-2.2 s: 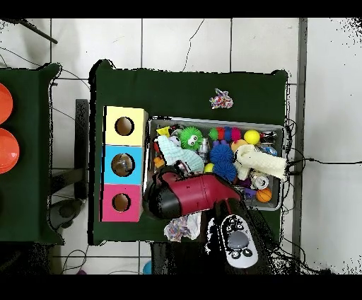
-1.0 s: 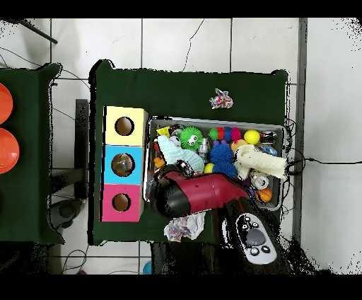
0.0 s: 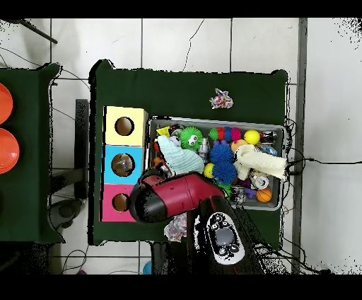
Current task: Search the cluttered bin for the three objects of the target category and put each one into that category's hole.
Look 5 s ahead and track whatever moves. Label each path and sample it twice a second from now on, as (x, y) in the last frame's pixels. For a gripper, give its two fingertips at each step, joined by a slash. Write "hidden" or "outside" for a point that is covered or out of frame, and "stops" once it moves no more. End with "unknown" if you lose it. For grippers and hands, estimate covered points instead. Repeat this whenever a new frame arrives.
gripper: (153, 170)/(162, 163) (157, 170)/(166, 164) (157, 176)/(166, 169) (156, 179)/(165, 173) (157, 179)/(165, 173) (159, 181)/(168, 174) (161, 182)/(170, 175) (161, 185)/(169, 178) (161, 186)/(170, 180) (162, 186)/(170, 179) (165, 184)/(173, 178)

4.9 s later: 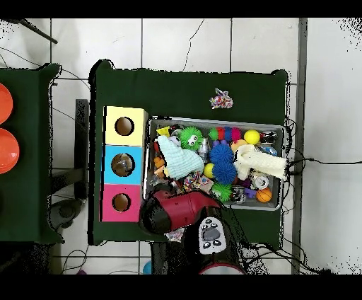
gripper: (165, 184)/(174, 178) (160, 184)/(168, 178) (155, 184)/(164, 178) (156, 184)/(165, 178) (158, 184)/(167, 179) (158, 186)/(166, 181) (157, 186)/(166, 181) (158, 186)/(167, 181) (158, 186)/(167, 181) (160, 185)/(165, 182) (163, 183)/(163, 182)

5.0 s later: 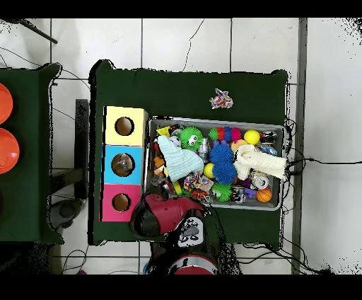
crumpled clear plastic wrapper: (158, 185) (158, 183) (159, 177) (160, 171) (160, 167) (159, 164) (158, 162) (157, 164) (156, 168) (154, 173) (148, 175)
gripper: (163, 183)/(163, 182) (163, 182)/(163, 182) (164, 178)/(164, 178) (166, 174)/(167, 174) (166, 170)/(167, 169) (166, 167)/(166, 166) (165, 162)/(165, 162) (164, 164)/(164, 164) (162, 171)/(162, 171) (159, 175)/(159, 175) (154, 176)/(155, 176)

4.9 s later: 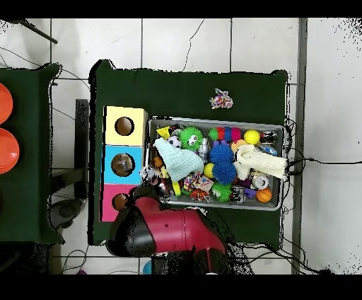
crumpled clear plastic wrapper: (150, 174) (141, 177) (133, 179) (129, 181) (129, 183) (129, 186) (130, 187) (130, 188) (129, 190) (127, 191) (124, 189)
gripper: (155, 176)/(155, 176) (147, 178)/(148, 178) (137, 182)/(137, 181) (133, 183)/(134, 183) (134, 185)/(134, 185) (133, 188)/(133, 188) (135, 190)/(135, 189) (134, 190)/(135, 190) (134, 193)/(134, 192) (132, 192)/(132, 192) (129, 191)/(129, 190)

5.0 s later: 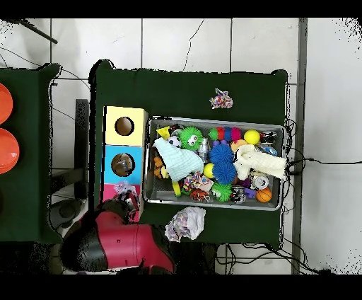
crumpled clear plastic wrapper: (124, 189) (124, 188) (122, 189) (120, 191) (119, 193) (118, 193) (115, 190) (113, 185) (112, 183) (114, 183) (116, 182)
gripper: (129, 191)/(129, 190) (130, 189)/(130, 189) (127, 191)/(127, 191) (123, 194)/(124, 194) (124, 194)/(124, 194) (122, 196)/(122, 195) (119, 192)/(119, 192) (116, 184)/(116, 184) (115, 183)/(116, 183) (117, 184)/(118, 184) (120, 182)/(120, 182)

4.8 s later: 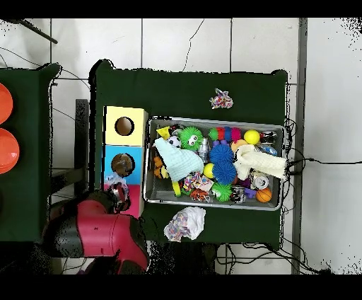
crumpled clear plastic wrapper: (116, 182) (115, 182) (111, 182) (109, 182) (109, 182) (108, 183) (105, 183) (102, 183) stops
gripper: (119, 183)/(120, 182) (118, 182)/(118, 182) (114, 183)/(114, 183) (113, 183)/(113, 183) (113, 183)/(113, 183) (113, 183)/(113, 183) (108, 186)/(119, 182) stops

